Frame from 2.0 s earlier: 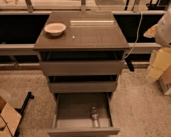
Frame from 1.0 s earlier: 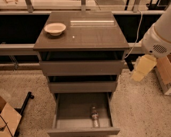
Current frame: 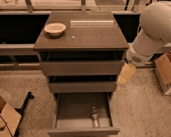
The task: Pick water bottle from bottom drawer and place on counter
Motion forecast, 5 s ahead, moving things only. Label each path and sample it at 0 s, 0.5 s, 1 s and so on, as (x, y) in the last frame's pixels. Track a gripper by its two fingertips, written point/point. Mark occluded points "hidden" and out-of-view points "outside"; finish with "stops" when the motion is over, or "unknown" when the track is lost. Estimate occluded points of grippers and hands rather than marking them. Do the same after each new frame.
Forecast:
robot gripper: (119, 85)/(132, 52) (113, 87)/(128, 61) (105, 90)/(122, 73) (102, 93)/(119, 81) (102, 93)/(120, 81) (96, 92)/(116, 84) (90, 92)/(112, 86) (91, 93)/(112, 88) (89, 94)/(110, 91) (83, 96)/(104, 95) (81, 97)/(102, 98)

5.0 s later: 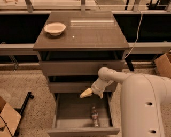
clear plastic water bottle: (95, 117) (95, 117) (95, 117) (95, 117) (95, 117) (95, 117) (95, 117) (94, 118) (93, 117) (94, 116) (96, 113)
robot gripper: (81, 97)/(102, 98) (82, 99)/(102, 101) (83, 100)/(102, 104) (82, 104)/(102, 107) (84, 107)/(103, 111) (87, 109)/(105, 115) (88, 111)/(106, 119) (89, 115)/(100, 121) (90, 116)/(97, 120) (91, 114)/(97, 118) (94, 111)/(100, 115)

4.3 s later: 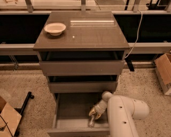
clear plastic water bottle: (93, 117) (96, 114) (98, 111) (102, 106) (108, 98) (112, 88) (114, 81) (113, 79) (113, 68) (109, 49) (107, 31)
robot gripper: (90, 115)/(96, 119) (93, 112)/(99, 116) (96, 109)/(102, 113) (99, 104)/(105, 108) (105, 97)/(111, 100) (108, 88)/(116, 90) (110, 82)/(117, 83) (109, 80)/(116, 81) (108, 71)/(116, 72) (104, 52)/(112, 52) (102, 35)/(110, 34)

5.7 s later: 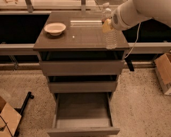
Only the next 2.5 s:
clear plastic water bottle: (109, 27) (110, 24) (110, 24) (109, 26) (107, 29) (101, 35)
robot gripper: (104, 31)/(112, 30) (105, 27)/(113, 27) (106, 26)/(113, 26) (104, 28)/(112, 28) (103, 30)/(110, 30) (95, 32)/(103, 33)

